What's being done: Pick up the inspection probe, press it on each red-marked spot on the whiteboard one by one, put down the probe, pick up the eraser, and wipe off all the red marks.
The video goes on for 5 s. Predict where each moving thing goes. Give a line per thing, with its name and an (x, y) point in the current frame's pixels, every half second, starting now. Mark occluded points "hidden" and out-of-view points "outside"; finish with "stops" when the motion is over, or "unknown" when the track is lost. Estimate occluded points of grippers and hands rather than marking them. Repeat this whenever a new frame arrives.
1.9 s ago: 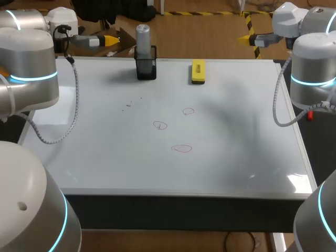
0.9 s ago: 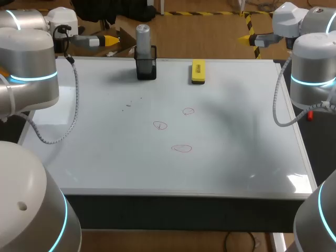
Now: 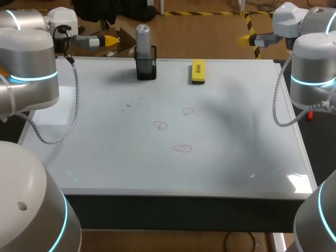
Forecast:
silver cylindrical inspection probe: (144, 51) (144, 51) (144, 51) (144, 51) (144, 51) (144, 50) (144, 47) (143, 37) (141, 26) (127, 26) (110, 43)
robot's left gripper: (99, 33) (104, 34) (116, 36) (136, 38) (149, 40) (149, 40) (147, 39) (147, 27) (146, 17) (131, 17) (110, 33)

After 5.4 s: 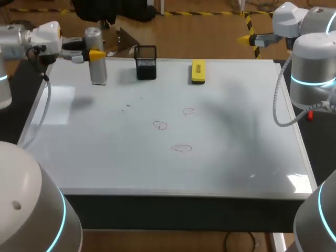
robot's right gripper: (255, 28) (255, 28) (253, 28) (229, 21) (215, 26) (212, 36) (211, 35) (209, 36) (205, 55) (200, 66) (200, 69)

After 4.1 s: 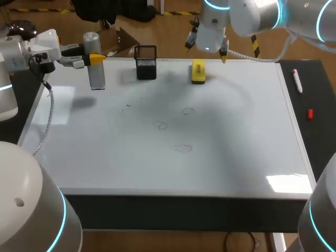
silver cylindrical inspection probe: (94, 61) (94, 61) (94, 61) (94, 61) (94, 61) (94, 61) (94, 61) (94, 61) (94, 61) (103, 65) (124, 77)
yellow whiteboard eraser: (198, 71) (198, 71) (198, 71) (200, 71) (204, 71) (221, 67) (241, 72) (247, 74) (249, 75) stops
robot's left gripper: (99, 51) (99, 51) (99, 51) (99, 51) (99, 51) (99, 51) (99, 51) (99, 51) (99, 51) (104, 52) (129, 68)
robot's right gripper: (205, 58) (199, 67) (201, 70) (201, 70) (204, 69) (220, 63) (243, 69) (249, 74) stops

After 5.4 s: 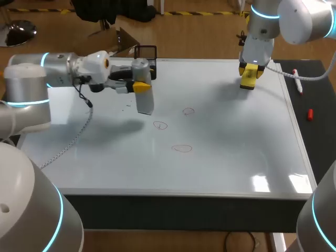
silver cylindrical inspection probe: (143, 87) (155, 93) (156, 99) (157, 99) (157, 98) (145, 86) (129, 74) (113, 67) (106, 65) (98, 63) (94, 62)
robot's left gripper: (148, 77) (161, 84) (162, 90) (162, 92) (162, 90) (155, 79) (134, 64) (113, 56) (103, 52) (97, 52) (97, 52)

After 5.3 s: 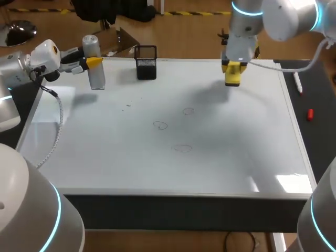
yellow whiteboard eraser: (233, 72) (207, 86) (181, 96) (158, 107) (150, 117) (147, 126) (155, 127) (164, 126) (167, 123) (173, 112) (196, 99)
robot's right gripper: (233, 71) (207, 84) (181, 95) (156, 103) (147, 115) (147, 122) (153, 123) (166, 123) (170, 122) (172, 106) (194, 93)

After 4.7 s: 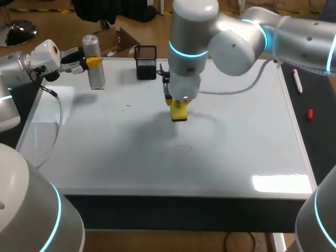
silver cylindrical inspection probe: (94, 62) (94, 62) (94, 62) (94, 62) (94, 62) (110, 66) (135, 72) (161, 79) (177, 83) (186, 86) (191, 88)
yellow whiteboard eraser: (178, 107) (207, 94) (238, 87) (245, 82) (252, 77) (255, 75) stops
robot's left gripper: (97, 52) (97, 52) (97, 52) (97, 52) (97, 52) (97, 52) (124, 57) (163, 67) (190, 75) (196, 77) (198, 78)
robot's right gripper: (179, 103) (208, 90) (239, 84) (253, 77) (255, 73) stops

